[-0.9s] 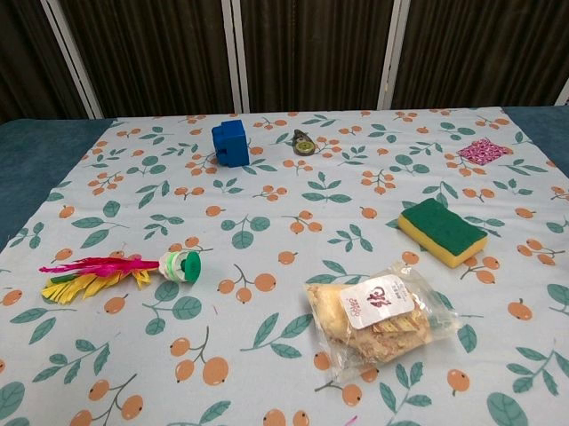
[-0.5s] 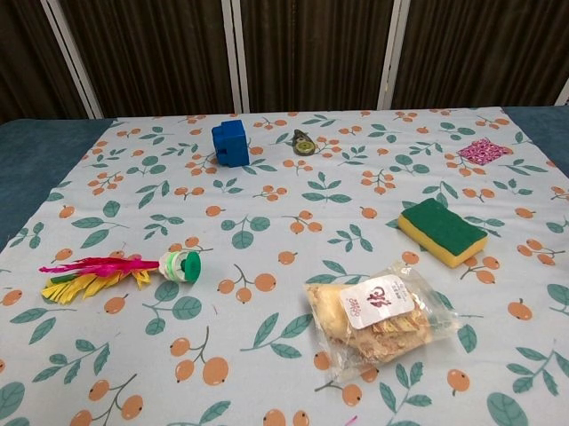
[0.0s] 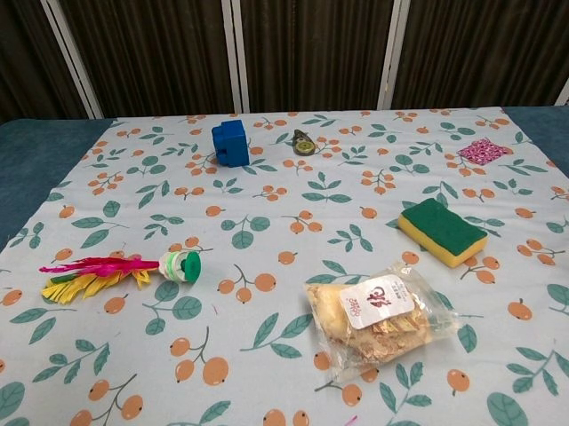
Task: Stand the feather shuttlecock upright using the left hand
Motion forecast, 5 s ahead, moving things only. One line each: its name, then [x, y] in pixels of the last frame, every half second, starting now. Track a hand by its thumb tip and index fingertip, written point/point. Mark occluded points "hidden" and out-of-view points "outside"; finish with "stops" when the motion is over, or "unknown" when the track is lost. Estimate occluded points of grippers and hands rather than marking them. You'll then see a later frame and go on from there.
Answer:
colorful feather shuttlecock: [123, 273] [123, 273] [123, 273] [123, 273] [123, 273] [126, 271] [124, 257] [116, 223] [139, 177] [159, 176] [173, 185]
left robot hand: outside outside outside [23, 268]/[28, 238] [44, 281]/[47, 253] [57, 272]/[57, 260] [58, 241]/[58, 234] [60, 188]/[62, 180] [95, 136]/[101, 129] [124, 139]/[129, 132] [139, 148]/[144, 141]

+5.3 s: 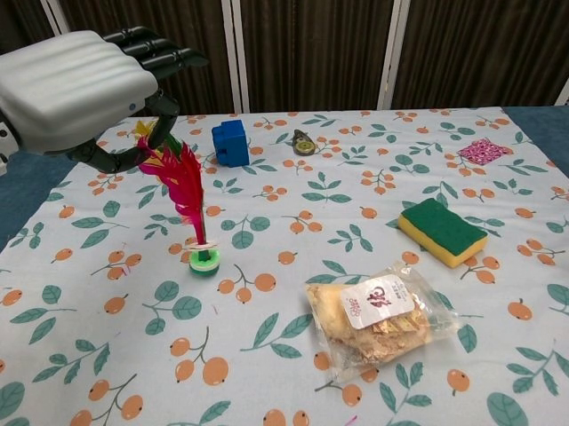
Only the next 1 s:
colorful feather shuttlecock: [181, 191] [191, 205] [186, 210]
left robot hand: [147, 153]/[152, 146] [150, 154]/[194, 91] outside

